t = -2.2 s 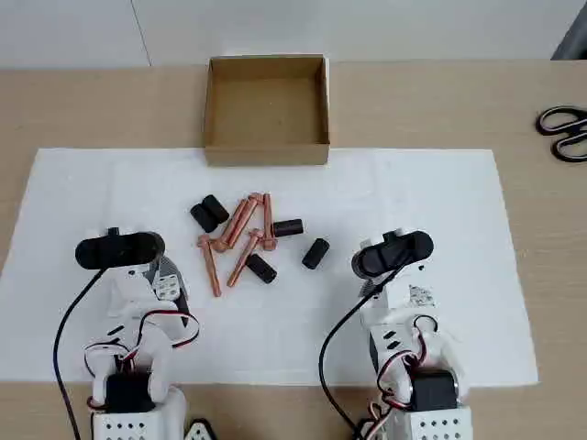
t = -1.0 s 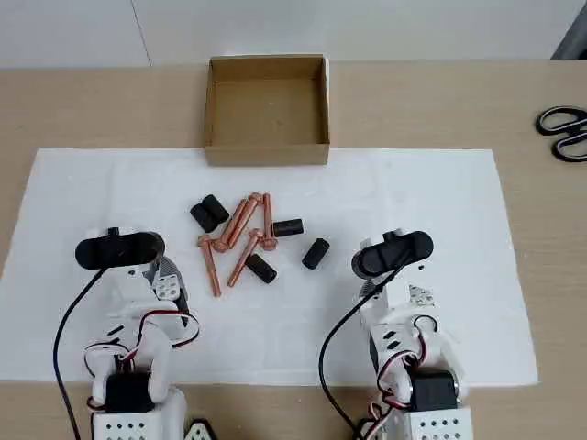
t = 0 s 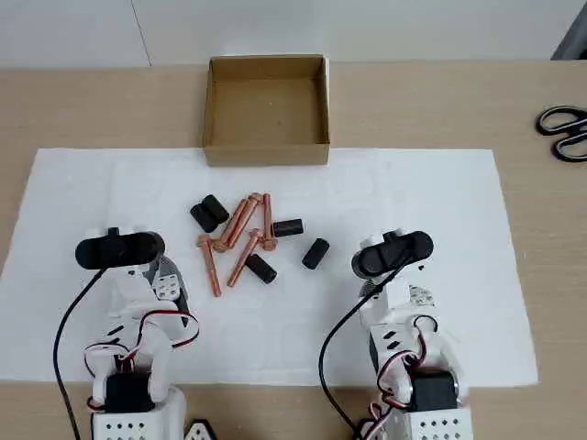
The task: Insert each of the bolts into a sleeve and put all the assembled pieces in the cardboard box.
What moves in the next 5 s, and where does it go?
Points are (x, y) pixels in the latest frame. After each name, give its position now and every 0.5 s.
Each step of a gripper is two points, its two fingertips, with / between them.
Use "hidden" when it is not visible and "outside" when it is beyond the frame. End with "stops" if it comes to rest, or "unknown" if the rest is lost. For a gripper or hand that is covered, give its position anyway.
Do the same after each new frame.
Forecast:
black sleeve: (316, 253) (316, 253) (316, 253) (316, 253) (315, 253) (315, 253) (315, 254) (319, 251) (326, 245) (332, 243) (337, 246)
left gripper: (143, 244)/(152, 244) (129, 250)/(138, 250) (138, 228)/(148, 228) (147, 223)/(158, 223) (147, 225)/(159, 224) (147, 224)/(160, 224) (147, 224)/(160, 223) (158, 229)/(176, 228) (176, 237)/(203, 238) (187, 244)/(220, 245) (187, 248)/(220, 248)
right gripper: (370, 260)/(379, 258) (370, 261)/(379, 258) (376, 254)/(389, 250) (345, 241)/(369, 235) (320, 256)/(348, 251) (314, 255)/(338, 252) (308, 255)/(328, 253) (309, 252)/(329, 250) (316, 247)/(337, 244) (322, 245)/(344, 241) (327, 247)/(349, 244)

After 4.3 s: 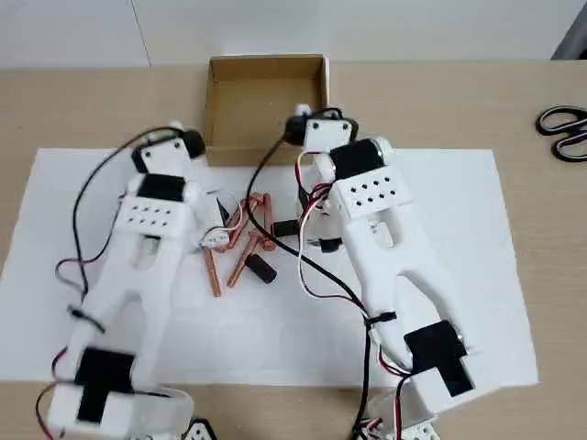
copper bolt: (209, 265) (209, 265) (209, 265) (209, 265) (209, 265) (209, 265) (206, 256) (191, 208) (185, 161) (215, 159) (243, 163)
black sleeve: (330, 242) (335, 245) (341, 247) (346, 250) (346, 250) (346, 250) (339, 258) (322, 230) (316, 177) (320, 197) (321, 211)
left gripper: (187, 242)/(219, 244) (187, 247)/(220, 247) (186, 251)/(221, 249) (186, 256)/(222, 252) (187, 262)/(220, 258) (188, 269)/(217, 265) (199, 252)/(211, 250) (184, 202)/(196, 201) (178, 159)/(191, 157) (206, 156)/(222, 152) (233, 160)/(251, 154)
right gripper: (320, 244)/(342, 240) (325, 246)/(347, 243) (329, 249)/(353, 246) (334, 251)/(358, 248) (334, 251)/(358, 248) (334, 251)/(358, 248) (327, 259)/(350, 255) (311, 234)/(333, 227) (305, 183)/(326, 177) (308, 199)/(330, 190) (309, 211)/(331, 199)

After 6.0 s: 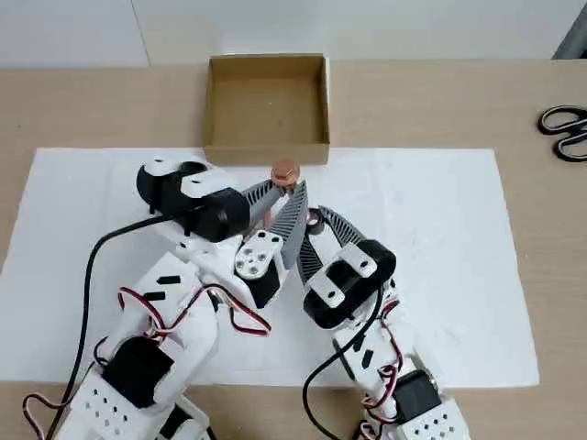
copper bolt: (287, 186) (296, 193) (310, 208) (313, 223) hidden hidden hidden hidden (313, 120) stops
black sleeve: (314, 221) (313, 221) (312, 222) (314, 223) hidden hidden (287, 100) hidden (312, 115) stops
left gripper: (283, 185)/(302, 181) (291, 189)/(310, 187) (301, 198)/(322, 207) (284, 202)/(318, 226) (213, 192)/(237, 206) (142, 182)/(155, 187) (108, 181)/(116, 181) (95, 203)/(105, 203) (49, 230)/(58, 227) stops
right gripper: (304, 221)/(322, 207) (303, 221)/(322, 207) (302, 222)/(320, 209) (302, 215)/(321, 201) (293, 170)/(312, 159) (283, 125)/(303, 116) (277, 105)/(300, 97) (257, 116)/(296, 105) (196, 199)/(226, 182) (200, 210)/(228, 193) (205, 216)/(230, 199)

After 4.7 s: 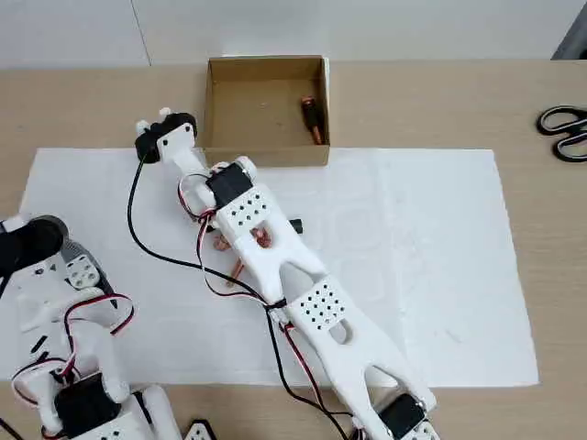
copper bolt: (231, 225) (231, 225) (231, 225) (231, 225) (231, 225) (231, 225) (231, 225) (231, 225) (231, 225) hidden (210, 212)
copper bolt: (268, 223) (268, 223) (268, 223) (268, 223) (268, 223) (268, 223) (268, 223) (268, 223) (268, 223) (265, 223) (253, 221)
copper bolt: (245, 257) (245, 257) (245, 257) (245, 257) (245, 257) (245, 257) (245, 257) (245, 257) (245, 257) (241, 256) (232, 255)
black sleeve: (216, 208) hidden hidden hidden hidden hidden hidden (386, 239) hidden hidden hidden
black sleeve: (204, 218) (205, 218) (197, 223) (174, 237) (165, 242) (168, 240) hidden (168, 240) stops
left gripper: (48, 232)/(57, 229) (48, 232)/(57, 229) (48, 232)/(57, 229) (48, 232)/(57, 229) (70, 224)/(81, 222) (108, 211)/(121, 210) (200, 208)/(218, 210) (230, 210)/(258, 215) (231, 209)/(269, 216) (229, 208)/(268, 216) (223, 206)/(259, 214)
right gripper: (202, 215)/(229, 198) (207, 217)/(231, 201) (208, 216)/(229, 201) (209, 214)/(228, 202) (212, 205)/(231, 194) (217, 190)/(237, 179) (327, 183)/(349, 177) (375, 246)/(397, 242) (419, 258)/(441, 255) (431, 258)/(453, 257) (431, 258)/(453, 257)

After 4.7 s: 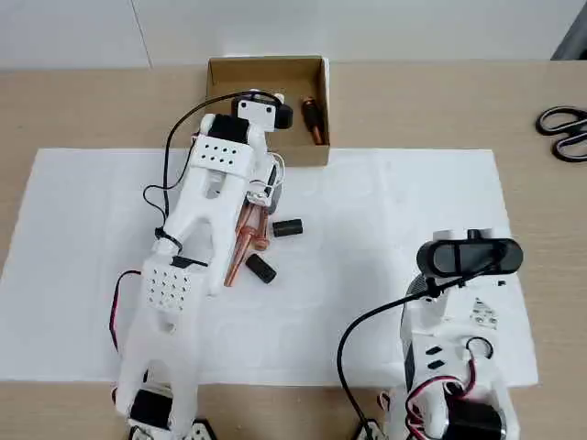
copper bolt: (246, 214) (233, 210) (229, 213) (225, 217) (225, 217) (224, 218) (227, 211) (220, 201) (244, 164) (279, 138) (289, 154)
copper bolt: (263, 223) (247, 220) (243, 219) (239, 218) (238, 218) (241, 219) (241, 219) (241, 219) hidden hidden hidden
copper bolt: (238, 256) (228, 254) (220, 256) (213, 257) (211, 258) (211, 258) (211, 258) (211, 258) (211, 258) (211, 258) hidden
left gripper: (228, 207)/(267, 215) (220, 204)/(253, 213) (219, 199)/(249, 206) (218, 194)/(244, 198) (217, 193)/(241, 197) (219, 212)/(234, 215) (222, 206)/(236, 209) (214, 191)/(228, 194) (239, 157)/(254, 159) (273, 135)/(291, 137) (282, 149)/(301, 150)
right gripper: (431, 258)/(453, 257) (431, 258)/(453, 257) (431, 258)/(453, 257) (431, 258)/(453, 257) (431, 258)/(453, 257) (431, 258)/(453, 257) (432, 260)/(454, 258) (385, 249)/(407, 244) (333, 228)/(354, 218) (311, 214)/(331, 202) (306, 217)/(326, 204)

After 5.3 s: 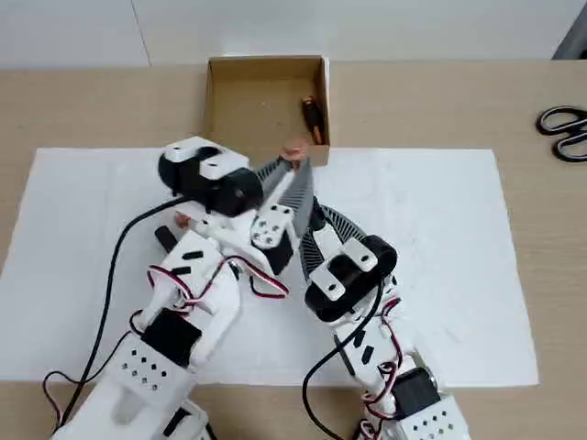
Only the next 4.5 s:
copper bolt: (295, 164) (282, 170) (290, 171) (294, 174) (298, 176) (298, 185) (308, 203) (319, 208) hidden hidden
black sleeve: (313, 213) (312, 213) (312, 213) (311, 213) (311, 213) (309, 215) (312, 211) (319, 207) hidden (279, 79)
left gripper: (288, 157)/(307, 158) (273, 162)/(293, 162) (282, 162)/(304, 164) (286, 165)/(306, 166) (290, 167)/(309, 168) (288, 174)/(307, 176) (282, 186)/(321, 201) (247, 163)/(302, 184) (155, 163)/(183, 171) (76, 188)/(85, 188)
right gripper: (303, 218)/(323, 205) (302, 218)/(322, 206) (302, 218)/(322, 206) (301, 219)/(321, 207) (301, 219)/(321, 207) (299, 220)/(318, 208) (302, 217)/(323, 204) (309, 212)/(330, 199) (334, 175)/(355, 165) (303, 112)/(323, 104)

